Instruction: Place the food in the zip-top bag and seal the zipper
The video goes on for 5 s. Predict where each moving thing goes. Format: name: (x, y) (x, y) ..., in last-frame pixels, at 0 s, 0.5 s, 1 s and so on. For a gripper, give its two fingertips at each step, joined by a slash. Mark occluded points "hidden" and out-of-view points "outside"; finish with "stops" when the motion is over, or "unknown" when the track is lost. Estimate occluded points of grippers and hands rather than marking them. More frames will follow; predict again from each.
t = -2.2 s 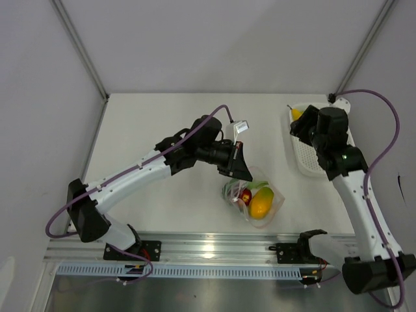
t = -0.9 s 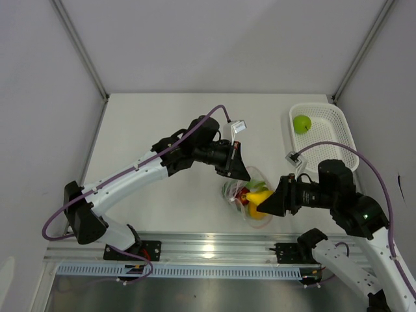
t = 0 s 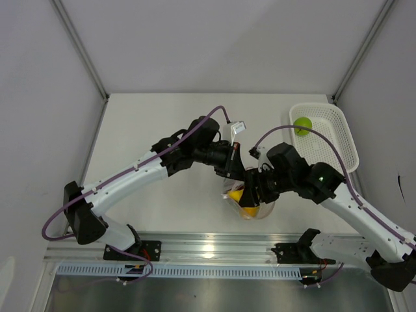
clear zip-top bag: (249, 193) (248, 193) (249, 194) (250, 196) (253, 191) (254, 192) (253, 191) (250, 179) (247, 170) stops
yellow pear: (242, 197) (245, 206) (245, 208) (245, 209) (242, 204) (239, 203) (242, 204) (246, 197) (246, 192) stops
orange-green mango: (252, 202) (251, 202) (251, 202) (252, 203) (258, 197) (260, 190) (254, 181) (251, 171) (247, 165) stops
dark red apple: (238, 190) (238, 192) (238, 192) (238, 192) (243, 193) (247, 194) hidden (242, 187) (241, 183) stops
green leafy vegetable: hidden hidden hidden (248, 187) (248, 201) (247, 215) (246, 217) (243, 205) (239, 200) stops
robot's left gripper: (249, 180)/(249, 180) (249, 179)/(249, 179) (248, 179)/(248, 179) (248, 179)/(248, 179) (246, 179)/(246, 179) (240, 180)/(240, 180) stops
robot's right gripper: (240, 204)/(251, 200) (241, 199)/(261, 191) (269, 207)/(284, 203) (263, 209)/(268, 209) (261, 196)/(261, 196) (268, 175)/(268, 175) (273, 162)/(273, 162) (263, 146)/(263, 146) (253, 147)/(262, 150) (261, 146)/(281, 148) (308, 132)/(336, 142)

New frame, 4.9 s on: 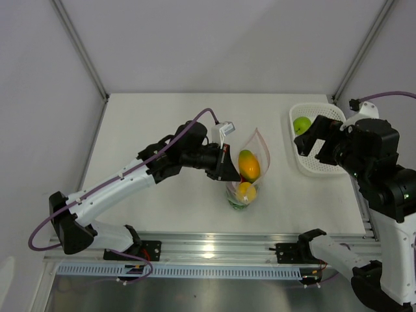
clear zip-top bag: (248, 171) (249, 172) (250, 174) (250, 175) (252, 176) (252, 176) (253, 176) (253, 176) (253, 177) (254, 179) (254, 189)
yellow pear: (246, 192) (245, 193) (246, 195) (247, 196) (249, 196) (248, 196) (248, 197) (247, 197) (247, 197) (245, 198) (242, 200)
orange-green mango: (249, 166) (250, 166) (252, 168) (254, 169) (257, 170) (257, 171) (258, 171) (258, 172) (259, 172) (260, 175) (264, 187)
green leafy vegetable: (239, 200) (237, 201) (236, 201) (235, 201) (235, 200) (234, 200) (234, 200) (234, 199) (233, 199) (232, 197) (228, 194)
robot's left gripper: (240, 179)/(240, 179) (240, 180)/(240, 180) (241, 182)/(241, 182) (243, 184)/(243, 184) (244, 184)/(244, 184) (244, 184)/(244, 184) (244, 184)/(244, 184) (244, 184)/(244, 184) (245, 183)/(245, 183) (246, 183)/(246, 183) (248, 182)/(248, 182)
robot's right gripper: (297, 138)/(324, 144) (315, 134)/(335, 149) (307, 126)/(319, 143) (303, 120)/(312, 136) (298, 118)/(307, 134) (295, 120)/(305, 136) (296, 119)/(305, 135) (296, 119)/(306, 135) (300, 121)/(308, 134) (299, 122)/(308, 135) (288, 121)/(301, 131)

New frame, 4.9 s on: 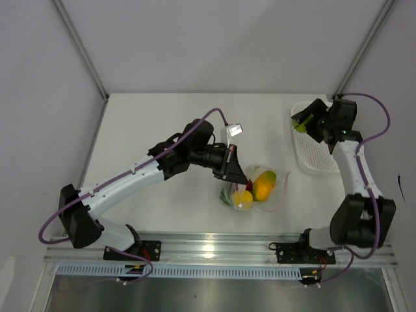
clear zip-top bag: (255, 188) (252, 193) (251, 193) (250, 192) (249, 190) (249, 190) (250, 191) (250, 192) (250, 191) (256, 185) (249, 195)
yellow pear: (242, 200) (239, 203) (239, 203) (239, 203) (239, 202) (238, 202) (238, 203) (238, 203) (238, 204) (251, 206) (246, 213)
green apple: (302, 123) (289, 147) (274, 186) (263, 192) (259, 186) (259, 185) (251, 193) (249, 189) (249, 189) (247, 185) (237, 192)
orange-green mango: (264, 185) (262, 194) (262, 195) (261, 196) (262, 197) (263, 196) (263, 198) (261, 198) (262, 198) (267, 186) (258, 188)
dark red apple: (245, 187) (242, 189) (242, 189) (242, 189) (241, 189) (241, 189) (239, 189) (239, 190) (239, 190) (242, 200) (235, 208)
green leafy vegetable: (228, 194) (226, 191) (226, 191) (225, 191) (225, 190) (225, 190) (225, 190) (225, 190) (226, 191) (245, 213) (241, 226)
robot's left gripper: (248, 182)/(248, 182) (248, 182)/(248, 182) (248, 182)/(248, 182) (248, 181)/(248, 181) (248, 181)/(248, 181) (248, 181)/(248, 181) (248, 181)/(248, 181) (248, 181)/(248, 181) (248, 181)/(248, 181) (242, 173)/(242, 173) (240, 185)/(240, 185)
robot's right gripper: (294, 118)/(306, 130) (279, 152)/(293, 154) (266, 195)/(274, 191) (256, 199)/(268, 198) (253, 192)/(268, 192) (251, 189)/(269, 187) (255, 182)/(274, 179) (274, 199)/(289, 199) (267, 196)/(269, 196) (270, 163)/(270, 163) (257, 176)/(257, 176)

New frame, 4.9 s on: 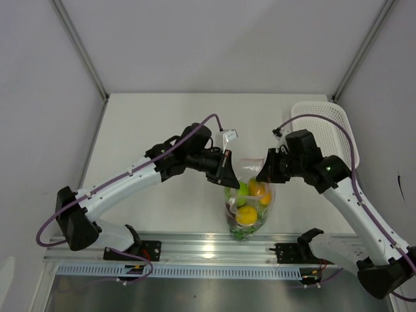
clear zip-top bag: (250, 197) (243, 183) (248, 187) (245, 184) (244, 182) (244, 181) (246, 181) (245, 179) (244, 176) stops
yellow pear: (246, 215) (245, 202) (254, 203) (255, 199) (255, 197) (252, 200) (251, 201) (253, 195) (254, 190) stops
green apple: (238, 193) (230, 187) (236, 189) (236, 190) (235, 189) (235, 185) (235, 184) (236, 179) (236, 175) stops
orange-green mango: (259, 190) (251, 178) (254, 178) (250, 176) (247, 173) (252, 175) (253, 175) (254, 170) (254, 166) (252, 165) (249, 164)
dark red apple: (237, 209) (228, 202) (235, 208) (236, 206) (234, 203) (232, 200) (231, 200) (233, 197) (235, 194) stops
green leafy vegetable: (244, 229) (227, 210) (240, 220) (241, 218) (239, 215) (234, 215) (233, 214) (234, 213) (236, 211) stops
robot's left gripper: (239, 186)/(239, 186) (243, 179)/(243, 179) (244, 178)/(244, 178) (246, 183)/(246, 183) (244, 183)/(244, 183) (241, 177)/(241, 177) (241, 176)/(241, 176) (244, 172)/(244, 172) (245, 163)/(245, 163) stops
robot's right gripper: (257, 178)/(257, 178) (257, 163)/(257, 163) (254, 160)/(254, 160) (249, 159)/(249, 159) (236, 158)/(247, 158) (254, 163)/(273, 158) (258, 192)/(275, 185) (251, 202)/(267, 192) (237, 194)/(249, 188) (244, 182)/(250, 181) (250, 174)/(252, 173)

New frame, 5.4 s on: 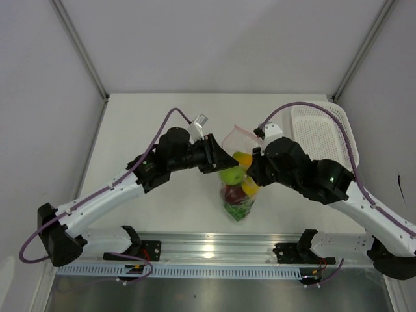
clear zip-top bag: (240, 173) (230, 190) (231, 204) (233, 208) (232, 209) (232, 211) (235, 211) (237, 211) (236, 211) (234, 211) (231, 210)
yellow pear: (250, 186) (243, 196) (246, 205) (247, 208) (247, 207) (248, 207) (251, 206) (252, 205) (252, 205) (250, 204) (247, 203)
green apple: (231, 173) (220, 191) (224, 205) (227, 214) (228, 215) (229, 216) stops
orange-green mango: (244, 162) (228, 175) (227, 190) (226, 195) (226, 196) (226, 196) (227, 198) (227, 199) (227, 199) (224, 199) (221, 199)
dark red apple: (234, 193) (230, 212) (237, 224) (242, 229) (243, 228) (245, 228) (251, 227) stops
green leafy vegetable: (238, 210) (242, 227) (244, 238) (242, 239) (243, 238) (244, 237) (250, 236) (252, 235) (252, 235) (250, 234) (249, 232)
robot's left gripper: (233, 164)/(237, 162) (194, 149)/(204, 157) (225, 162)/(229, 187) (254, 163)/(245, 189) (248, 186)/(241, 206) (244, 180)/(242, 198) (245, 184)/(245, 187) (245, 176)/(244, 198) (249, 184)/(249, 193) (245, 188)/(245, 188) (243, 190)/(243, 190)
robot's right gripper: (249, 170)/(250, 170) (238, 178)/(238, 177) (252, 190)/(252, 189) (250, 192)/(251, 191) (252, 191)/(252, 190) (253, 191)/(253, 190) (253, 189)/(254, 188) (252, 188)/(253, 188) (252, 188)/(252, 187) (244, 186)/(261, 170) (249, 197)/(261, 183)

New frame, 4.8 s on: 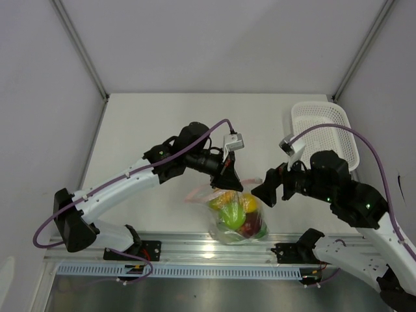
green leafy vegetable: (248, 233) (249, 232) (253, 228) (253, 228) (253, 227) (253, 227) (254, 227) (255, 228) (257, 229) stops
robot's left gripper: (243, 189)/(243, 189) (242, 191)/(242, 191) (241, 192)/(241, 192) (242, 185)/(241, 196) (250, 182)/(249, 193) (254, 183)/(254, 189) (255, 188)/(255, 188) (254, 189)/(254, 189) (250, 191)/(250, 191) (247, 193)/(247, 193) (246, 194)/(246, 194)
robot's right gripper: (251, 190)/(269, 176) (244, 199)/(248, 192) (244, 196)/(244, 196) (242, 200)/(242, 200) (239, 199)/(239, 199) (241, 199)/(241, 199) (241, 199)/(241, 199) (247, 197)/(247, 197) (250, 197)/(250, 197) (238, 205)/(239, 202) (240, 204)/(240, 204)

